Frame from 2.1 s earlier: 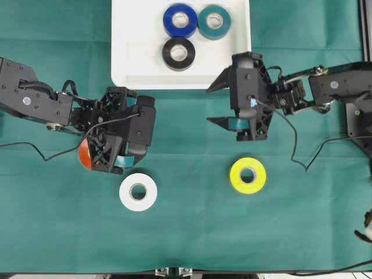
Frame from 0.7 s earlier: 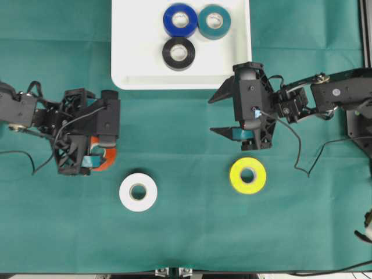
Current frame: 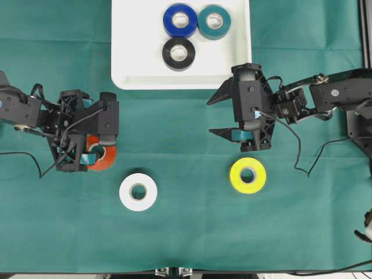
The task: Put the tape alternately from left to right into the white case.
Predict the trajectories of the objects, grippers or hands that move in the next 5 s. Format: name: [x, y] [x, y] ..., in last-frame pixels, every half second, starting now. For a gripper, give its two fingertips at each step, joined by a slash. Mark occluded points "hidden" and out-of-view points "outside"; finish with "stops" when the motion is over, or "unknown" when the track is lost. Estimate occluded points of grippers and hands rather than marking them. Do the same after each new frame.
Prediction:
red tape roll: [99, 153] [99, 153] [100, 151] [107, 147] [119, 123] [130, 78] [137, 64] [142, 59] stops
robot's left gripper: [102, 128]/[100, 156] [102, 131]/[102, 149] [103, 138]/[103, 141] [110, 136]/[110, 139] [123, 108]/[123, 111] [133, 62]/[133, 65] [146, 44]/[146, 47] [147, 43]/[147, 46] [148, 35]/[148, 50] [149, 30]/[148, 62] [154, 47]/[150, 81]

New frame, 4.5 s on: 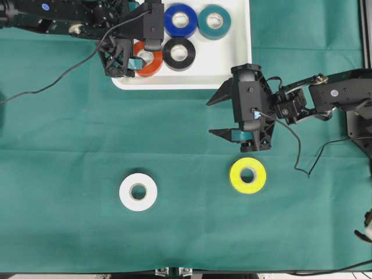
yellow tape roll: [248, 176] [248, 176] [248, 176] [248, 176] [248, 176] [248, 176] [248, 176] [247, 175] [247, 175] [244, 170] [239, 162]
robot's left gripper: [149, 30]/[148, 62] [154, 46]/[150, 79] [153, 86]/[146, 119] [140, 108]/[134, 141] [139, 113]/[132, 146] [138, 114]/[131, 146] [139, 114]/[132, 146] [138, 114]/[133, 147] stops
robot's right gripper: [212, 134]/[211, 102] [212, 134]/[211, 102] [212, 134]/[211, 102] [212, 136]/[211, 104] [213, 140]/[211, 107] [218, 144]/[215, 112] [239, 169]/[235, 137] [248, 173]/[246, 143] [246, 174]/[245, 146] [243, 166]/[243, 154] [239, 163]/[239, 151]

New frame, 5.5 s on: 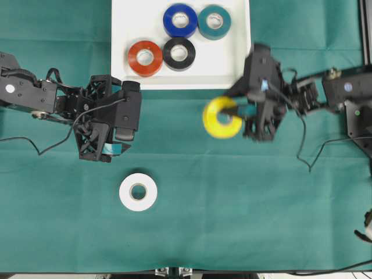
yellow tape roll: [223, 118] [224, 65] [218, 56] [217, 56] [215, 59] stops
robot's left gripper: [136, 114]/[131, 147] [135, 114]/[130, 147] [135, 114]/[130, 147] [136, 114]/[131, 147] [136, 114]/[131, 146] [135, 114]/[130, 147] [135, 114]/[130, 147] [135, 115]/[130, 147] [135, 117]/[130, 149] [134, 118]/[130, 151] [135, 145]/[131, 178]
robot's right gripper: [221, 113]/[224, 102] [224, 60]/[229, 50] [218, 51]/[223, 41] [217, 50]/[222, 40] [212, 58]/[227, 31] [211, 58]/[224, 32] [213, 85]/[222, 56] [222, 119]/[226, 87] [227, 136]/[228, 104] stops

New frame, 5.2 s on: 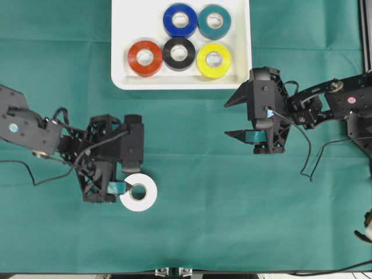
white tape roll: [138, 192] [138, 190] [138, 189] [138, 187] [137, 189] [137, 177] [142, 120] [144, 68] [144, 35] [143, 27] [143, 25]
robot's left gripper: [135, 156]/[133, 188] [142, 162]/[140, 194] [143, 164]/[141, 194] [141, 175]/[141, 178] [143, 176]/[142, 179] [140, 166]/[139, 170] [146, 105]/[146, 108] [148, 43]/[148, 46] [143, 12]/[144, 15] [143, 11]/[144, 14] outside/[149, 24]

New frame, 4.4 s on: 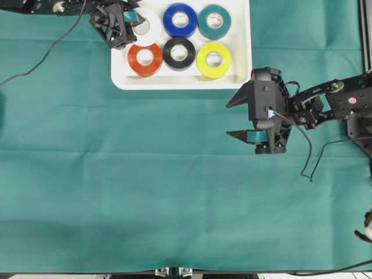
robot's left gripper: [143, 10]/[144, 13] outside/[149, 24] [141, 0]/[149, 26] [143, 32]/[147, 61] [143, 76]/[142, 104] [140, 105]/[137, 133] [136, 109]/[134, 137] [130, 107]/[128, 136] [112, 103]/[109, 132] [101, 99]/[98, 129] [88, 97]/[84, 127]
robot's right gripper: [230, 136]/[230, 105] [230, 136]/[230, 104] [230, 136]/[230, 105] [229, 136]/[230, 105] [229, 136]/[230, 105] [229, 136]/[230, 105] [229, 136]/[230, 105] [229, 136]/[230, 104] [239, 132]/[240, 100] [250, 130]/[250, 97] [260, 128]/[260, 95]

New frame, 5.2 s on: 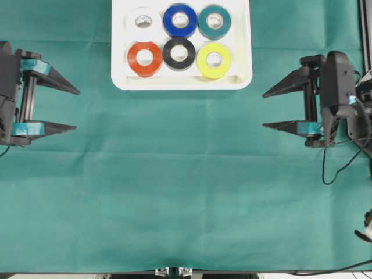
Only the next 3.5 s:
robot's left gripper: [79, 95]/[75, 126] [69, 93]/[65, 124] [63, 90]/[59, 122] [55, 87]/[50, 119] [50, 85]/[46, 118] [47, 85]/[43, 117] stops
robot's right gripper: [266, 128]/[266, 94] [286, 121]/[285, 87] [297, 118]/[296, 84] [299, 116]/[298, 82] [300, 114]/[300, 80] stops

